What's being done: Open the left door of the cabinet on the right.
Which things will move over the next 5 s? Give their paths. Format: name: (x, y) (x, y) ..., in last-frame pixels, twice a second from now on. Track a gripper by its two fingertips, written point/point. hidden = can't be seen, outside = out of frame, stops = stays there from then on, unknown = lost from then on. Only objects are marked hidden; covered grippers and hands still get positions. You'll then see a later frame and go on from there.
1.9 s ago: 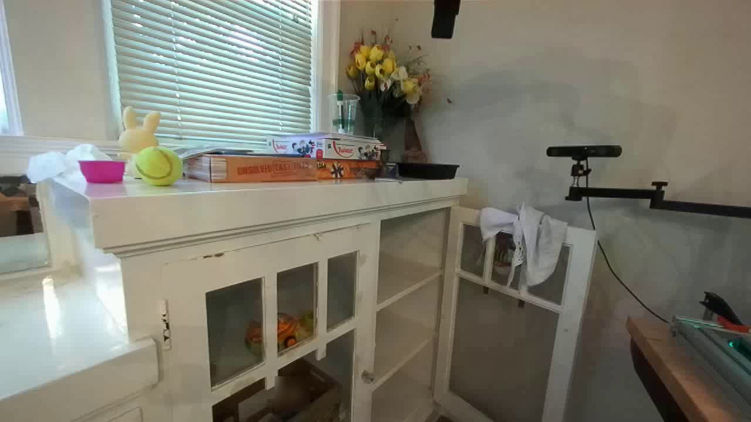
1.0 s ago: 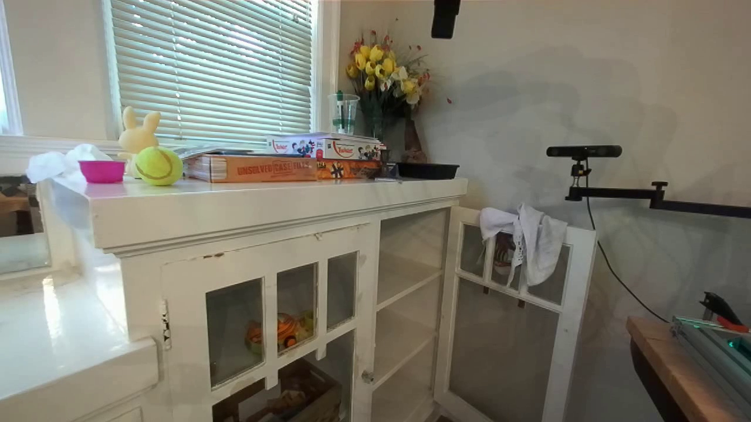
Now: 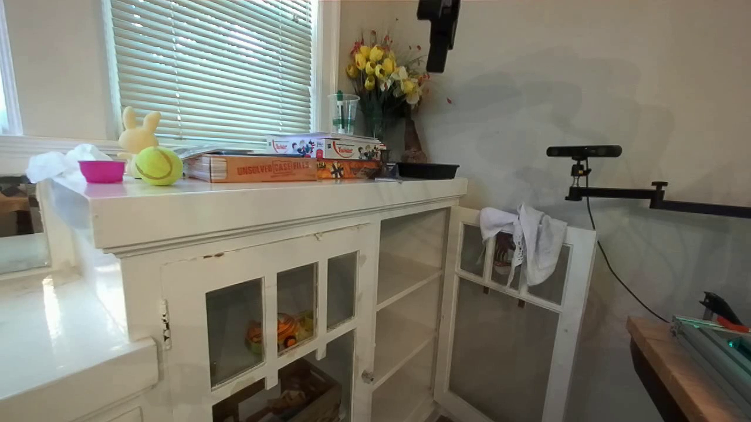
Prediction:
gripper: (436, 71)/(428, 23) (438, 121)/(423, 95) (446, 162)/(427, 149) (482, 202)/(460, 194) (495, 220)/(470, 210) (496, 221)/(470, 211) (481, 234)/(452, 227) (461, 253)/(431, 244) (465, 277)/(435, 270) (472, 298)/(440, 293) (479, 316)/(445, 311)

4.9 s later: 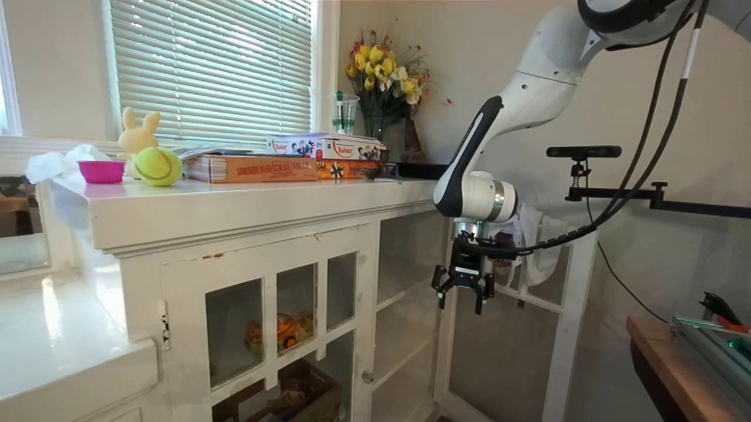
gripper: (478, 313)/(444, 309) (478, 315)/(444, 311) (477, 321)/(444, 316) (472, 339)/(439, 333) (458, 328)/(427, 323) (452, 323)/(421, 317) (441, 318)/(412, 312) (426, 318)/(399, 311) (419, 318)/(393, 313) (418, 320)/(394, 318) (413, 317)/(391, 319)

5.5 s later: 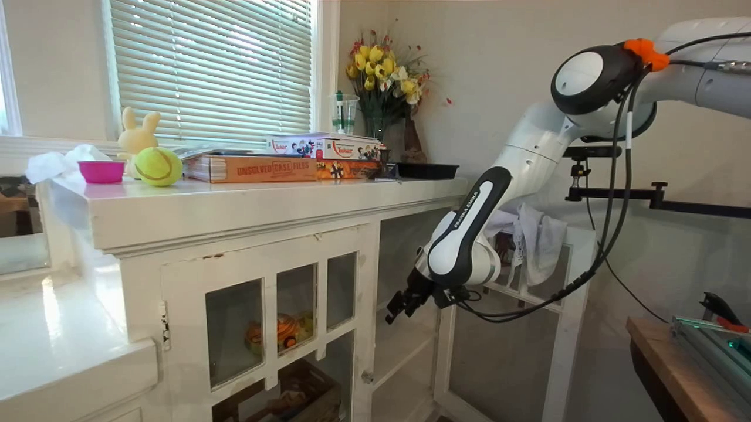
white glass-paned cabinet door: (272, 335) (272, 335) (272, 335) (272, 335) (272, 335) (272, 335) (273, 336) (276, 336) (278, 337) (283, 339) (291, 341)
gripper: (408, 315)/(390, 322) (408, 315)/(389, 322) (396, 310)/(380, 320) (384, 305)/(372, 319) (377, 304)/(370, 322) (376, 304)/(373, 324) (376, 304)/(373, 324) (376, 304)/(380, 327) (380, 309)/(390, 333) (393, 322)/(407, 348) (405, 337)/(426, 364)

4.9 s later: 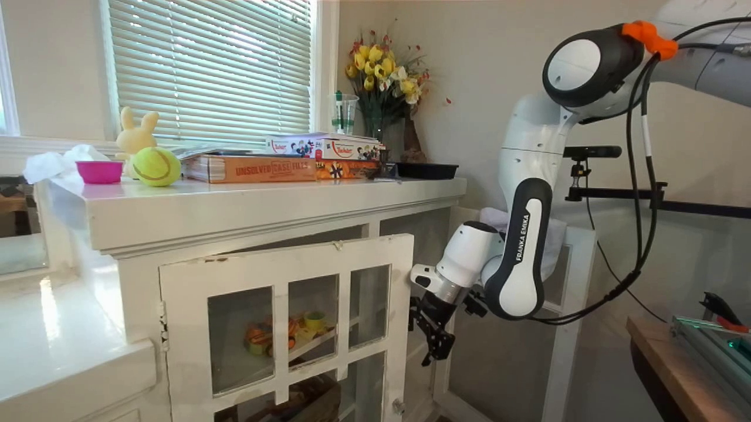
gripper: (404, 336)/(424, 363) (409, 339)/(432, 366) (415, 345)/(438, 372) (439, 366)/(464, 392) (467, 352)/(488, 379) (463, 310)/(479, 338) (454, 274)/(469, 303) (444, 232)/(457, 260) (441, 240)/(453, 268) (448, 238)/(458, 262) (443, 222)/(457, 244)

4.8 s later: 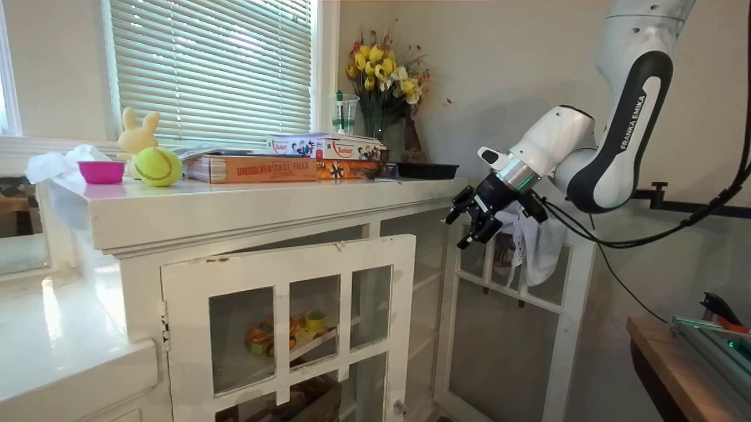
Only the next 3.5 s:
gripper: (447, 225)/(459, 247) (442, 224)/(458, 245) (437, 203)/(452, 220) (403, 184)/(417, 201) (399, 229)/(417, 244) (403, 247)/(415, 256) stops

